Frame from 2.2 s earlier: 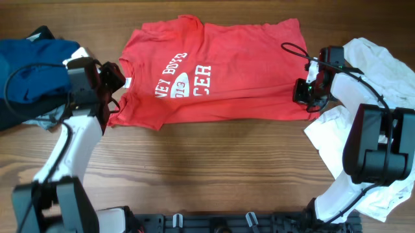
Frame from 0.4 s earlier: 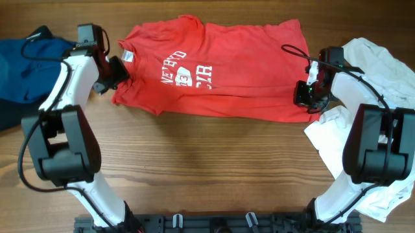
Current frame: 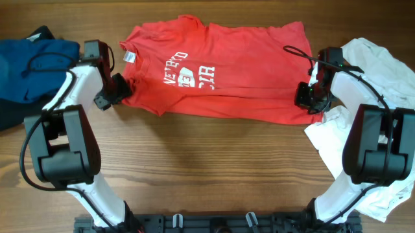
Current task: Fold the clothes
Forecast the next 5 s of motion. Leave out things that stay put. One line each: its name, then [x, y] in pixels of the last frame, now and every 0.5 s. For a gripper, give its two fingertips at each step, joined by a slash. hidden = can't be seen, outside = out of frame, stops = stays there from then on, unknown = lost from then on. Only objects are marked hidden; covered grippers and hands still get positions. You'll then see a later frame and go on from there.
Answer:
red T-shirt: [219, 71] [215, 74] [211, 95] [211, 95] [211, 95] [211, 95] [211, 95] [211, 95] [211, 95] [211, 96] [210, 101]
robot's left gripper: [111, 104]/[127, 95] [113, 119]/[113, 119] [104, 142]/[104, 142] [142, 104]/[156, 103] [174, 129]/[181, 133] [171, 132]/[174, 134] [167, 136]/[167, 136] [161, 106]/[162, 106] [155, 119]/[158, 119] [141, 131]/[144, 130] [134, 152]/[137, 151]
robot's right gripper: [300, 106]/[302, 107] [301, 107]/[303, 107] [306, 129]/[306, 129] [306, 127]/[306, 127] [306, 127]/[306, 127] [306, 127]/[306, 127] [306, 127]/[306, 127] [306, 127]/[306, 127] [306, 127]/[306, 127] [305, 124]/[306, 124] [303, 138]/[304, 138]

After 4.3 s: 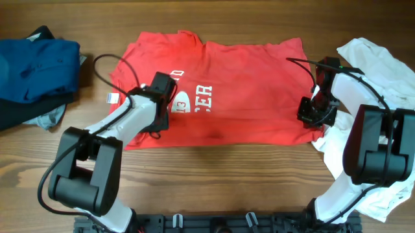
red T-shirt: [211, 95] [211, 99] [210, 104] [210, 107] stops
robot's left gripper: [146, 127]/[150, 126] [136, 145]/[139, 144] [134, 152]/[137, 152] [127, 117]/[151, 111] [124, 42]/[145, 35] [132, 52]/[151, 48] [129, 48]/[149, 44] [144, 53]/[148, 52] [145, 62]/[145, 62] stops
robot's right gripper: [305, 126]/[306, 126] [304, 132]/[304, 132] [303, 140]/[303, 140] [311, 104]/[321, 108] [306, 99]/[320, 103] [305, 106]/[319, 109] [305, 106]/[319, 109] [305, 106]/[319, 110] [306, 80]/[321, 84] [286, 43]/[301, 45] [292, 53]/[292, 54]

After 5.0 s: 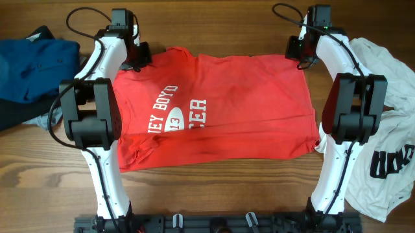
red T-shirt: [211, 109] [209, 110] [207, 111] [207, 111] [207, 111] [209, 121] [209, 129] [207, 136] stops
robot's left gripper: [145, 63]/[145, 63] [125, 62]/[125, 62] [125, 63]/[125, 63] [125, 63]/[125, 62] [125, 65]/[125, 65] [126, 92]/[126, 92] [125, 109]/[125, 109] [122, 120]/[122, 120] [123, 136]/[128, 135] [124, 115]/[131, 112] [158, 110]/[166, 106]
robot's right gripper: [293, 54]/[293, 54] [320, 60]/[322, 61] [296, 46]/[304, 49] [293, 55]/[298, 57] [300, 60]/[300, 60] [315, 73]/[315, 73] [320, 96]/[321, 96] [325, 110]/[325, 110] [318, 128]/[324, 129] [314, 124]/[321, 125] [311, 123]/[318, 124]

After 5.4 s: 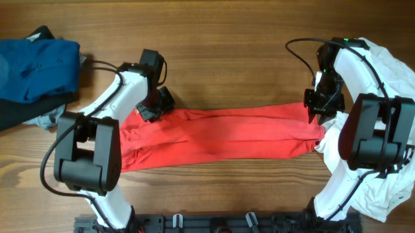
red T-shirt: [207, 136] [207, 136] [207, 136] [207, 136] [207, 136] [207, 136] [207, 136] [207, 136] [214, 134] [222, 132] [219, 132]
robot's left gripper: [162, 119]/[171, 114] [176, 121]/[176, 121] [206, 128]/[206, 128] [185, 122]/[186, 122] [181, 135]/[182, 135] [181, 136]/[182, 135] [180, 136]/[182, 135] [180, 136]/[182, 135] [180, 135]/[183, 135] [179, 134]/[182, 134] [159, 121]/[167, 118]
robot's right gripper: [311, 123]/[318, 124] [311, 123]/[318, 124] [310, 122]/[318, 123] [307, 119]/[315, 120] [332, 121]/[332, 121] [363, 137]/[365, 139] [329, 109]/[340, 115] [310, 126]/[321, 130] [303, 126]/[315, 131] [304, 129]/[304, 130] [316, 99]/[317, 99]

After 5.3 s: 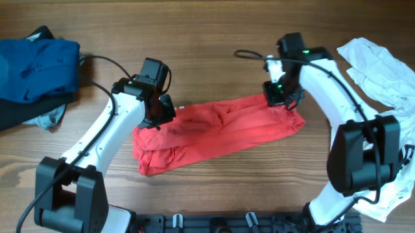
robot's left gripper: [159, 121]/[167, 118] [159, 121]/[167, 118] [159, 121]/[167, 118] [159, 121]/[167, 118] [159, 121]/[167, 118] [159, 119]/[168, 116] [159, 119]/[168, 116] [159, 119]/[168, 116] [159, 119]/[168, 116] [130, 141]/[152, 131] [141, 154]/[157, 147]
robot's right gripper: [273, 102]/[274, 102] [245, 115]/[245, 115] [230, 120]/[240, 115] [241, 119]/[251, 116] [239, 111]/[240, 111] [223, 118]/[228, 115] [249, 140]/[254, 137] [223, 142]/[228, 139] [222, 136]/[229, 132] [279, 95]/[293, 94] [281, 95]/[295, 94]

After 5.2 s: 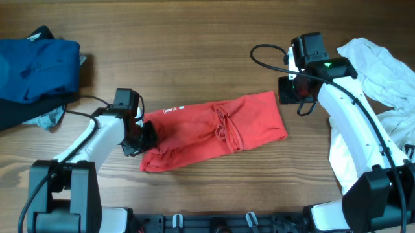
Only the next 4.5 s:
red T-shirt: [211, 131] [169, 125] [191, 127] [191, 128] [192, 128] [192, 129] [202, 127] [211, 126] stops
robot's left gripper: [152, 148]/[154, 147] [115, 105]/[115, 105] [190, 112]/[191, 112] [201, 120]/[204, 121] [184, 109]/[192, 109] [154, 110]/[165, 107] stops
robot's right gripper: [281, 95]/[295, 94] [281, 95]/[295, 94] [281, 95]/[295, 94] [281, 95]/[295, 94] [267, 97]/[280, 95] [203, 113]/[213, 103] [235, 116]/[239, 115] [254, 129]/[265, 129] [225, 136]/[236, 134] [227, 132]/[237, 130]

